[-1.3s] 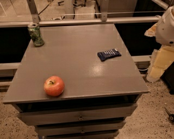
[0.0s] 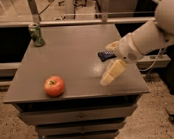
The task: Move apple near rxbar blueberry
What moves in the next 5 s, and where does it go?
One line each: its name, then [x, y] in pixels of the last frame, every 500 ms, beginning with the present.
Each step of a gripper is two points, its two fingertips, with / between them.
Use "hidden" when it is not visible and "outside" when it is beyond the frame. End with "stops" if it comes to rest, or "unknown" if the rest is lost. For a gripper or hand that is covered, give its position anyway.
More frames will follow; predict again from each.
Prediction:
red apple: [54, 86] [54, 86] [54, 86] [54, 86] [52, 88] [54, 86] [64, 75] [74, 64] [84, 56] [94, 49] [101, 43]
robot gripper with yellow fingers: [106, 48]/[102, 84] [86, 52]/[82, 89] [69, 58]/[66, 99] [56, 65]/[53, 110] [51, 74]/[48, 107] [51, 77]/[48, 99] [62, 66]/[58, 87] [72, 56]/[68, 75] [82, 48]/[78, 65] [92, 41]/[88, 57] [99, 36]/[96, 50]

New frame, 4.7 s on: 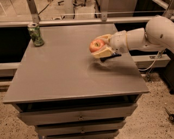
red apple: [97, 46] [103, 42] [107, 40] [110, 41] [111, 42] [111, 41] [108, 37] [102, 41] [102, 42] [100, 42] [101, 42]
robot gripper with yellow fingers: [95, 39]/[92, 54] [101, 35]/[97, 50] [105, 33]/[102, 47] [109, 34]/[104, 47] [110, 35]/[105, 48] [112, 35]/[106, 50] [117, 33]/[108, 55] [117, 33]/[108, 55] [116, 31]/[108, 54] [115, 29]/[108, 52] [117, 24]/[111, 50]

